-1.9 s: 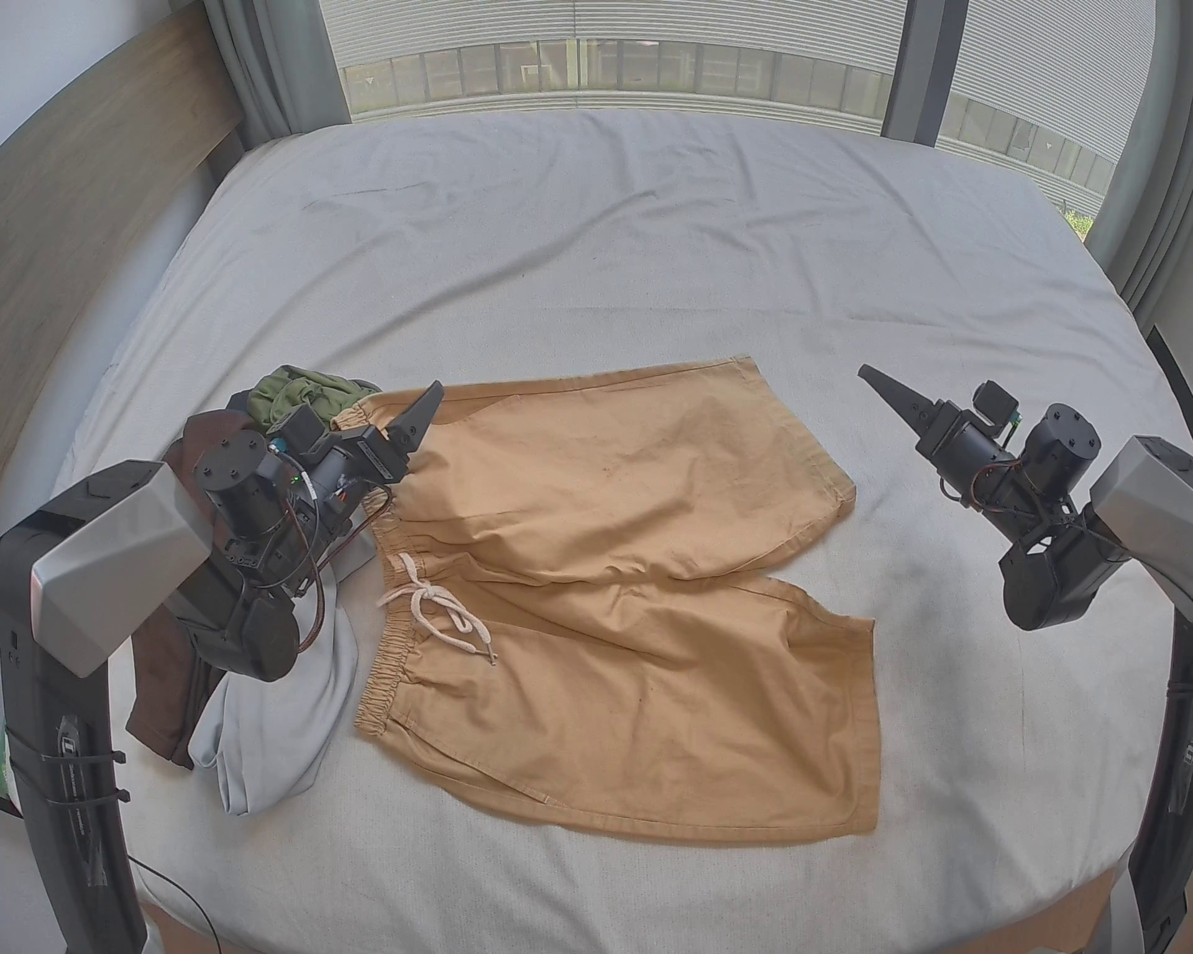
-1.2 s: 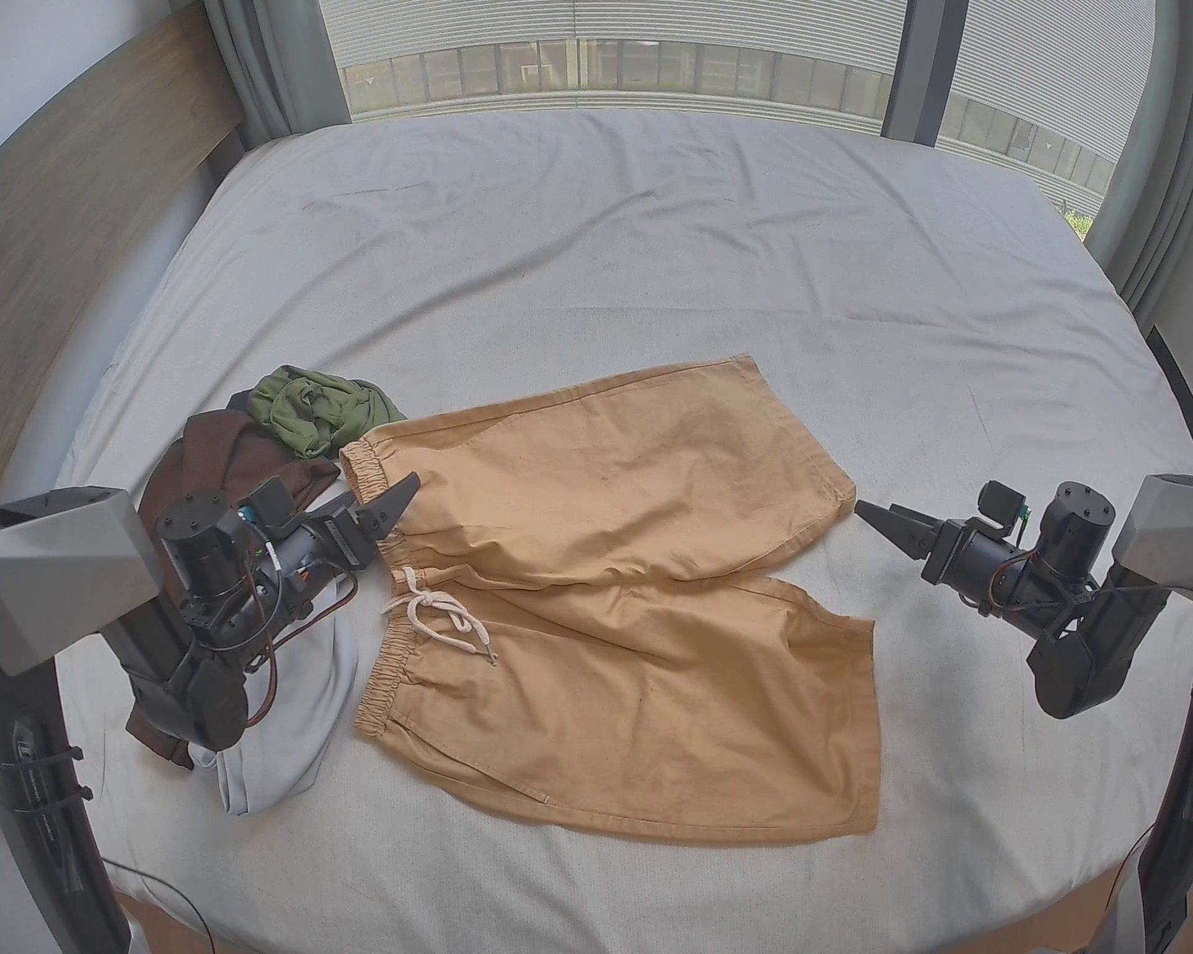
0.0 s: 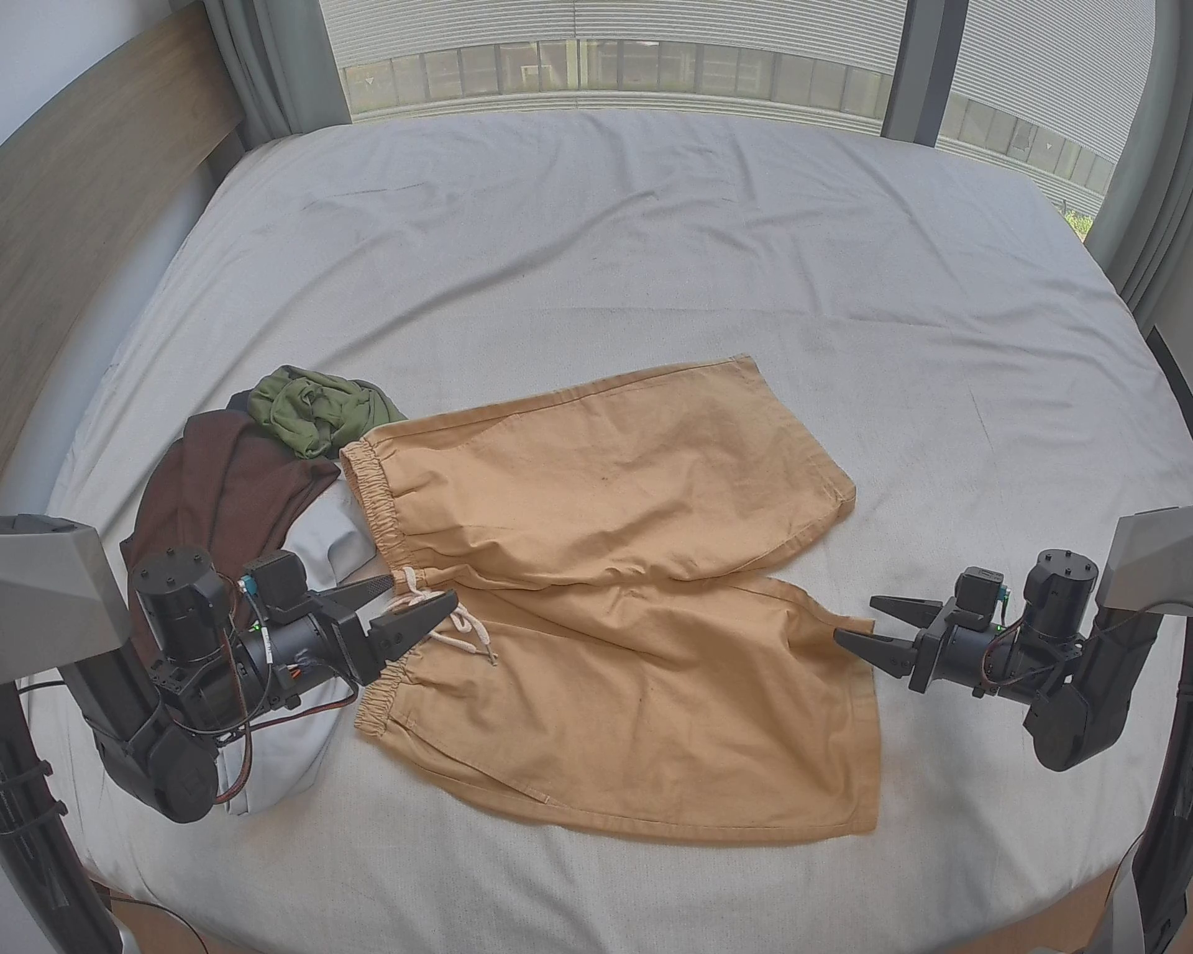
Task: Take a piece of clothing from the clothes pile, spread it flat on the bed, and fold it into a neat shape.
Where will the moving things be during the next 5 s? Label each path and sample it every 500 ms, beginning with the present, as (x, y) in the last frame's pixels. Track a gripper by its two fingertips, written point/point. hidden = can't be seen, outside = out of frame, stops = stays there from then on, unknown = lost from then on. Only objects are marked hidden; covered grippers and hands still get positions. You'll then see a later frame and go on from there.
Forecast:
robot's left gripper: (391, 578)/(452, 596) (398, 588)/(460, 609) (405, 603)/(466, 624) (399, 613)/(460, 632) (359, 619)/(415, 635) (348, 677)/(403, 691) (350, 717)/(404, 728) (362, 713)/(417, 725) (370, 711)/(397, 716) (379, 707)/(383, 708) (376, 704)/(379, 705)
robot's right gripper: (839, 627)/(875, 596) (859, 604)/(861, 602) (878, 568)/(880, 567) (875, 563)/(878, 561) (865, 530)/(906, 517) (827, 546)/(869, 520) (828, 541)/(870, 515) (829, 541)/(871, 515) (830, 542)/(871, 516) (830, 584)/(873, 553) (824, 639)/(869, 603)

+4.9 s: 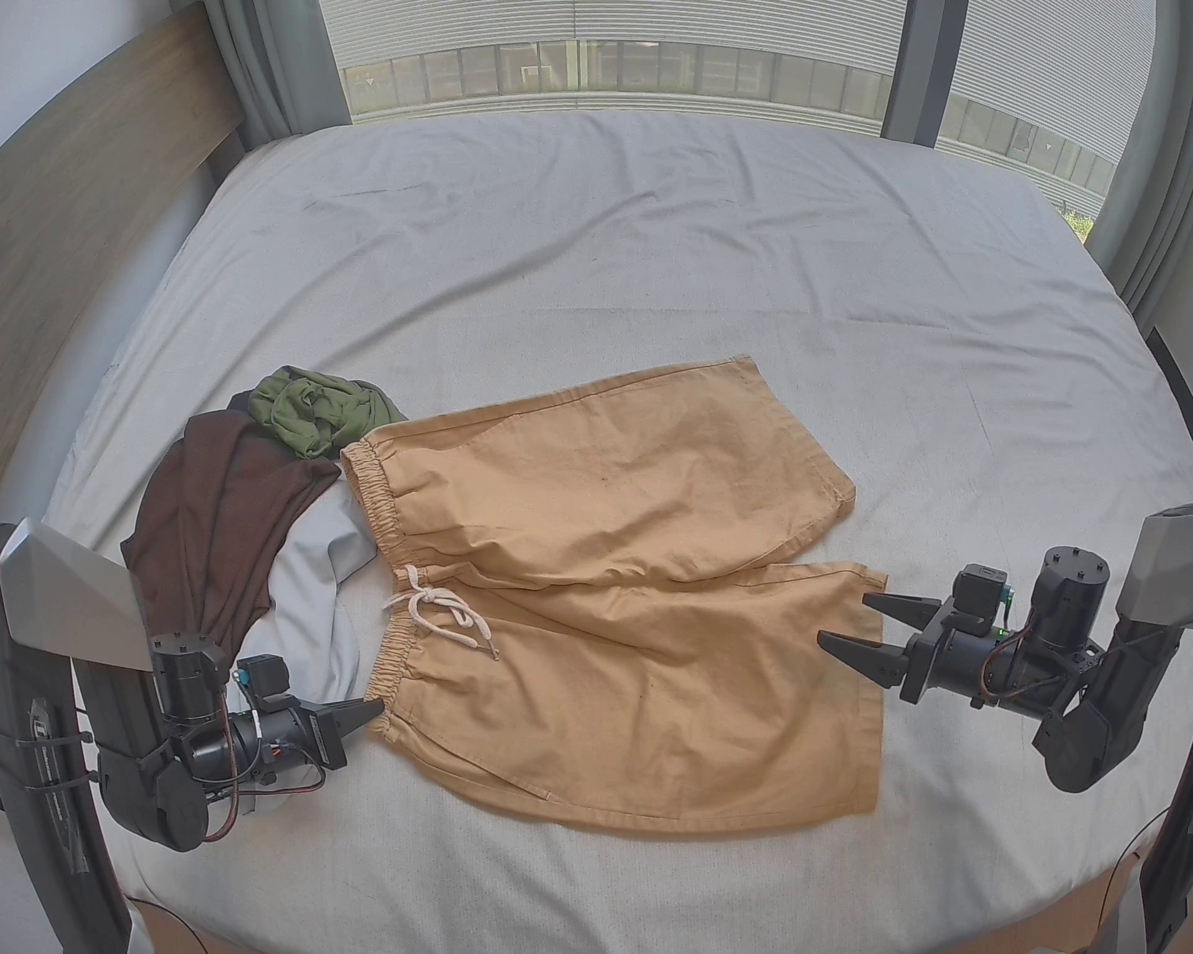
robot's left gripper: (376, 701)/(379, 702) (378, 710)/(382, 711) (380, 713)/(384, 714) (381, 714)/(385, 715) (381, 715)/(385, 716) (381, 715)/(385, 716) (381, 715)/(385, 716) (382, 720)/(386, 721) (383, 721)/(387, 722) (386, 729)/(389, 730) (380, 753)/(383, 754)
robot's right gripper: (823, 628)/(868, 592) (832, 678)/(877, 641) (849, 777)/(895, 737) (841, 827)/(887, 784) (834, 818)/(879, 772) (826, 831)/(868, 783) (848, 811)/(850, 809) (842, 813)/(857, 796) (838, 810)/(865, 781) (852, 800)/(854, 798) (858, 800)/(860, 797)

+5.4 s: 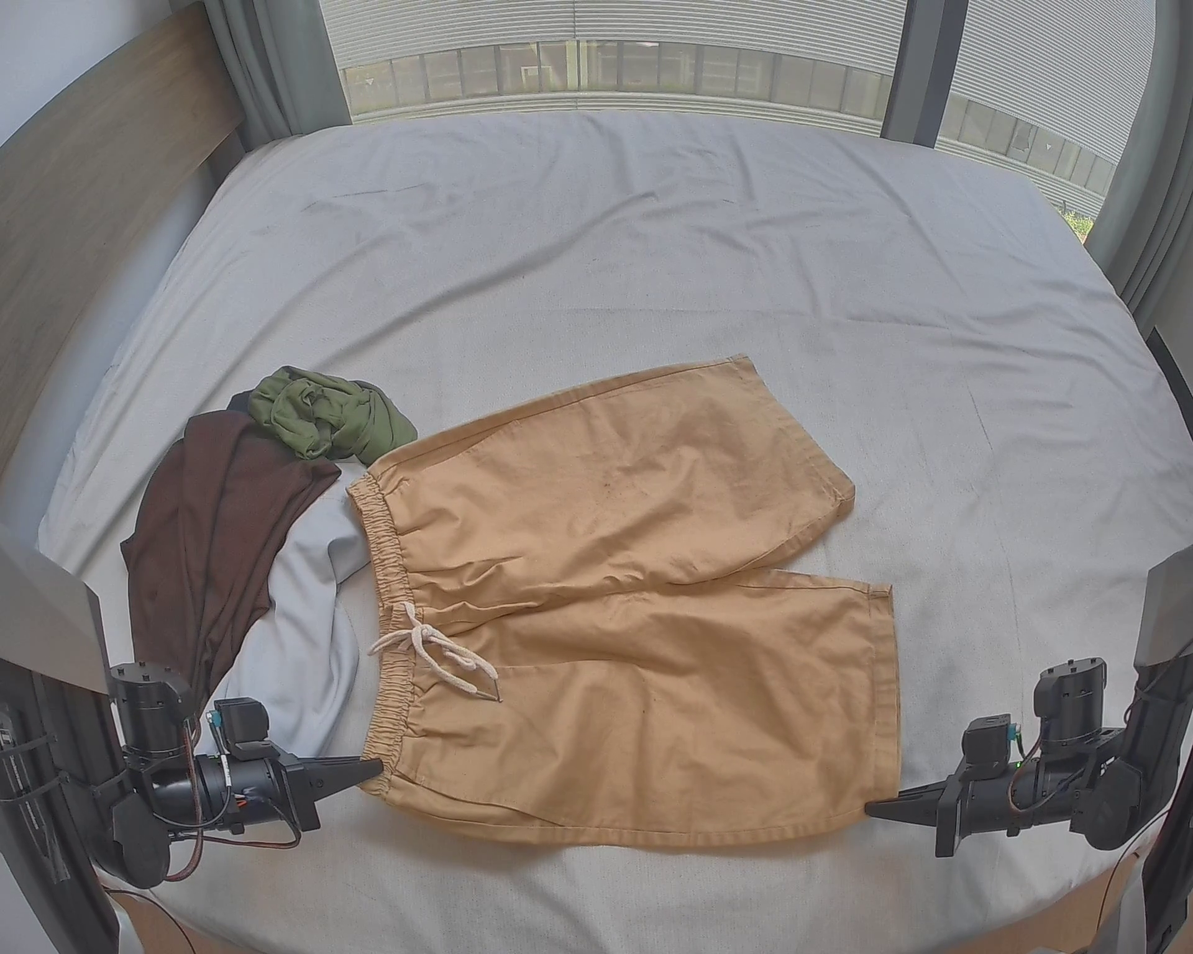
tan drawstring shorts: (628, 613) (627, 611) (623, 599) (621, 593) (621, 593) (621, 593) (623, 571) (627, 543) (630, 516) (630, 503) (630, 498)
robot's left gripper: (376, 765)/(379, 767) (369, 759)/(372, 761) (364, 687)/(366, 689) (354, 655)/(356, 656) (353, 696)/(355, 697) (350, 677)/(352, 678) (337, 608)/(340, 608) (333, 586)/(335, 586) (330, 567)/(332, 566) (335, 547)/(338, 545) (340, 534)/(343, 532)
robot's right gripper: (869, 804)/(871, 802) (875, 766)/(877, 763) (880, 707)/(882, 705) (900, 647)/(901, 645) (899, 690)/(900, 687) (903, 661)/(904, 658) (915, 561)/(916, 559) (905, 477)/(906, 476) (883, 434)/(884, 434) (863, 390)/(865, 390) (841, 356)/(843, 356)

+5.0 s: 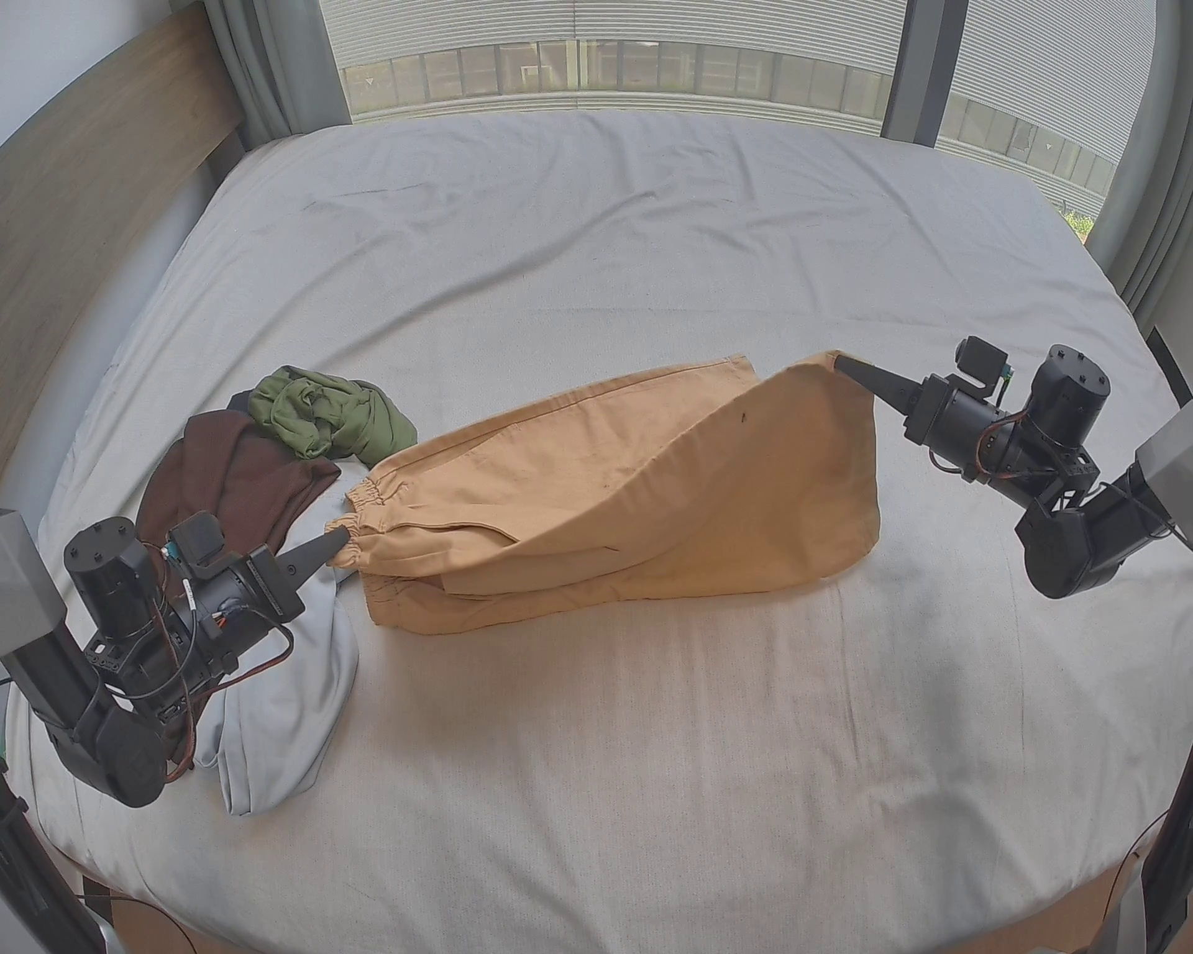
tan drawstring shorts: (630, 498) (627, 491) (625, 484) (621, 478) (614, 482) (606, 491) stops
robot's left gripper: (340, 534)/(343, 532) (335, 515)/(338, 513) (337, 507)/(341, 504) (340, 503)/(343, 500) (339, 504)/(343, 501) (294, 502)/(335, 462) (297, 489)/(343, 445) (344, 509)/(405, 488) (376, 545)/(443, 536) stops
robot's right gripper: (841, 356)/(843, 356) (818, 327)/(819, 328) (790, 303)/(791, 304) (766, 309)/(768, 310) (758, 305)/(760, 306) (748, 284)/(783, 297) (765, 344)/(801, 363) (814, 441)/(847, 453) (804, 511)/(838, 522) (786, 530)/(827, 542) (753, 504)/(792, 521)

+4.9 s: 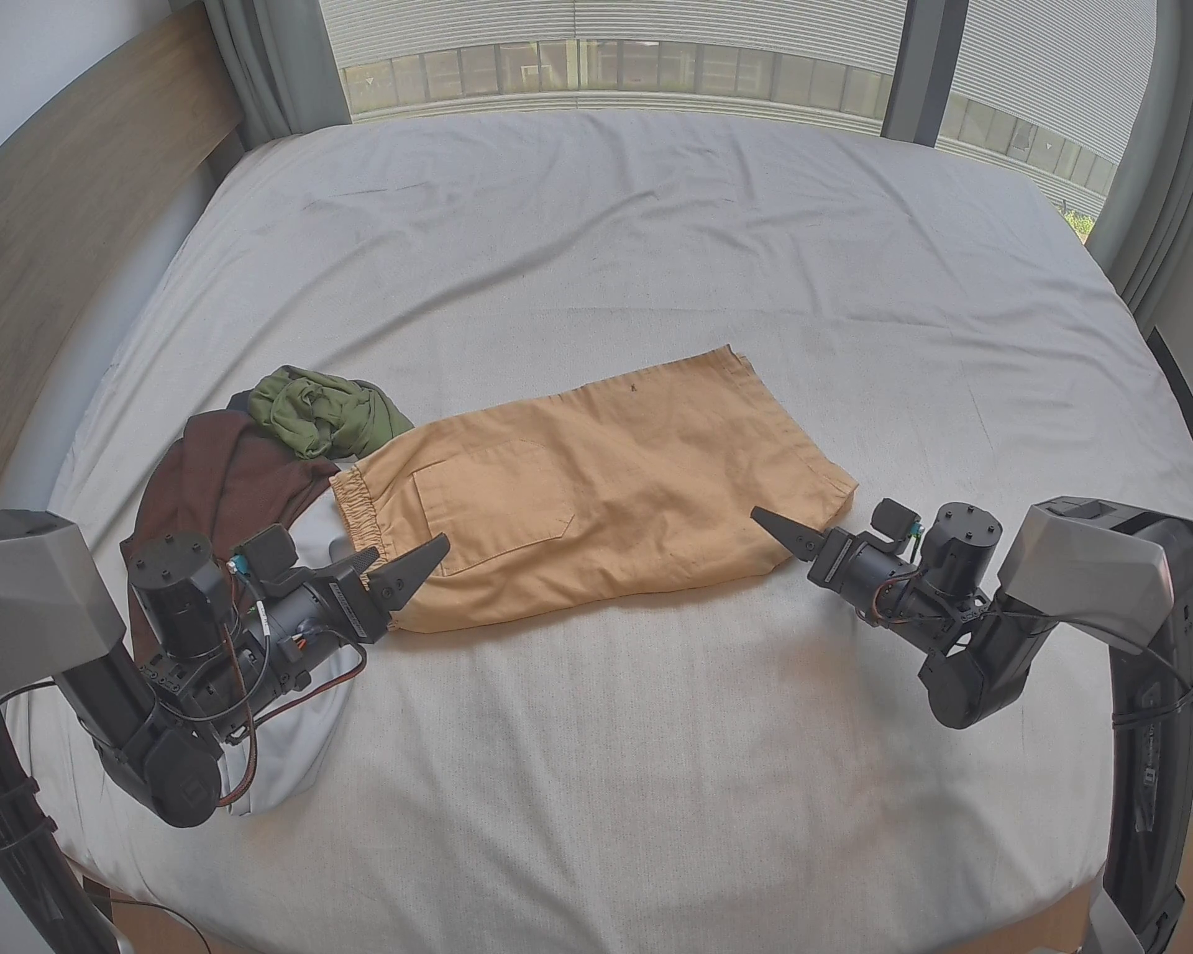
tan drawstring shorts: (600, 498) (600, 498) (601, 499) (602, 501) (622, 525) (648, 553) (680, 588) (697, 607) stops
robot's left gripper: (376, 550)/(443, 541) (375, 550)/(442, 541) (375, 551)/(443, 542) (375, 551)/(442, 542) (358, 546)/(423, 533) (359, 550)/(424, 538) (361, 553)/(427, 541) (364, 554)/(429, 543) (366, 556)/(432, 545) (381, 585)/(448, 576) (413, 640)/(479, 631)
robot's right gripper: (758, 507)/(797, 523) (741, 503)/(781, 522) (757, 515)/(765, 518) (759, 528)/(762, 529) (777, 571)/(780, 571) (811, 611)/(814, 611) (854, 659)/(858, 658) (867, 686)/(871, 685) (836, 734)/(896, 711) (757, 802)/(813, 752) (744, 720)/(798, 674)

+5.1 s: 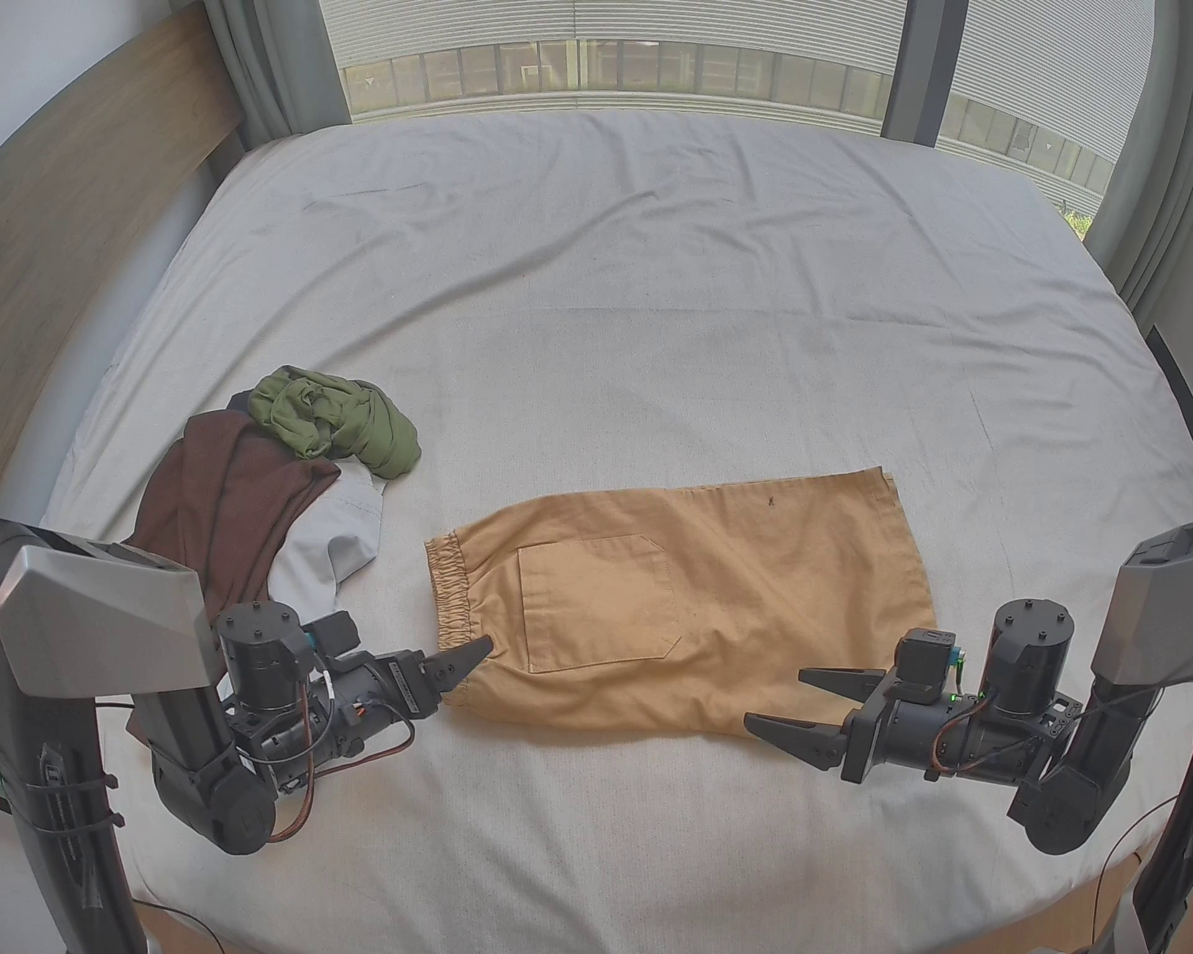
tan drawstring shorts: (697, 611) (697, 611) (697, 611) (698, 611) (699, 611) (674, 638) (624, 655) (627, 658) (656, 654) (675, 645) (695, 643)
robot's left gripper: (421, 651)/(486, 640) (448, 671)/(507, 646) (486, 673)/(535, 632) (481, 641)/(525, 591) (497, 630)/(509, 616) (471, 686)/(479, 681) (393, 668)/(400, 663) (424, 655)/(432, 650) (522, 625)/(532, 622) (581, 598)/(591, 595) (637, 593)/(649, 591)
robot's right gripper: (748, 713)/(803, 669) (759, 702)/(813, 660) (756, 706)/(811, 663) (756, 707)/(811, 663) (756, 708)/(811, 664) (759, 707)/(814, 662) (756, 712)/(811, 666) (754, 715)/(809, 670) (775, 689)/(830, 646) (817, 636)/(867, 597) (853, 585)/(899, 554)

